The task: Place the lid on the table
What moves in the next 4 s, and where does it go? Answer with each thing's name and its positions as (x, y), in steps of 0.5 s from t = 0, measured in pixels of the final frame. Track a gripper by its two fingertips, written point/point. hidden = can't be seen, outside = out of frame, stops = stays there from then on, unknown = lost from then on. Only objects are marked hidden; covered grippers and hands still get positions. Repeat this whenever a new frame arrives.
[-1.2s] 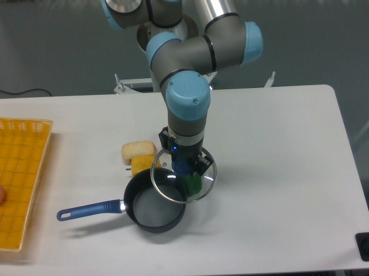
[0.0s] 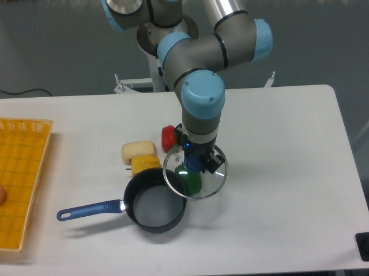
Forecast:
glass lid with blue knob: (195, 170) (208, 168) (224, 168) (241, 170) (243, 176) (241, 179) (239, 180) stops
gripper: (202, 168)/(190, 158) (212, 169)/(201, 158) (229, 162)/(219, 152) (249, 168)/(238, 159) (250, 176)/(240, 166) (247, 178)/(237, 168) (244, 179)/(235, 169) (245, 180)/(234, 169) (247, 183)/(232, 166)

